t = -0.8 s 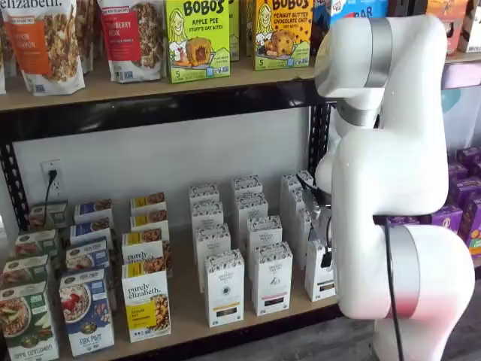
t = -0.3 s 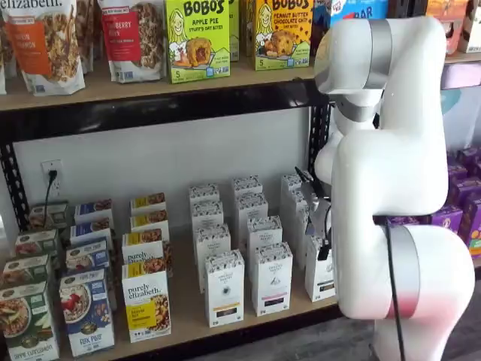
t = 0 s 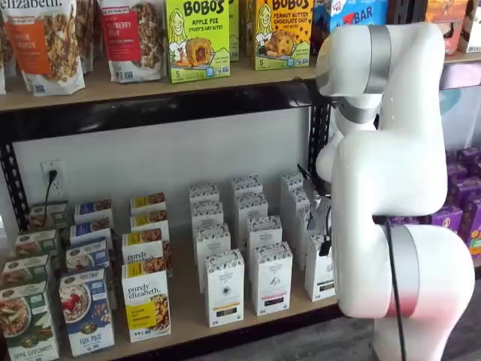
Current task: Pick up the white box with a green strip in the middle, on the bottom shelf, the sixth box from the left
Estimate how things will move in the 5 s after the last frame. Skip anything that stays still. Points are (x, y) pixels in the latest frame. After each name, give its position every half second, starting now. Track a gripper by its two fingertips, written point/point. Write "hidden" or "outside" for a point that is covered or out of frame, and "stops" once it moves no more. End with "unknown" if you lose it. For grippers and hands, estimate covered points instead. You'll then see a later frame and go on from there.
white box with green strip: (323, 269) (323, 269) (323, 269) (323, 269) (323, 269) (323, 269) (323, 272) (324, 278) (321, 290) (317, 299) (316, 303)
robot gripper: (323, 255)/(312, 229) (324, 254)/(312, 230) (325, 258)/(313, 234) (325, 262)/(313, 238) (325, 262)/(314, 241) (324, 260)/(316, 245) (324, 262)/(316, 249) (324, 268)/(316, 255) (321, 281)/(314, 266) (319, 289)/(311, 275) (317, 292)/(310, 278)

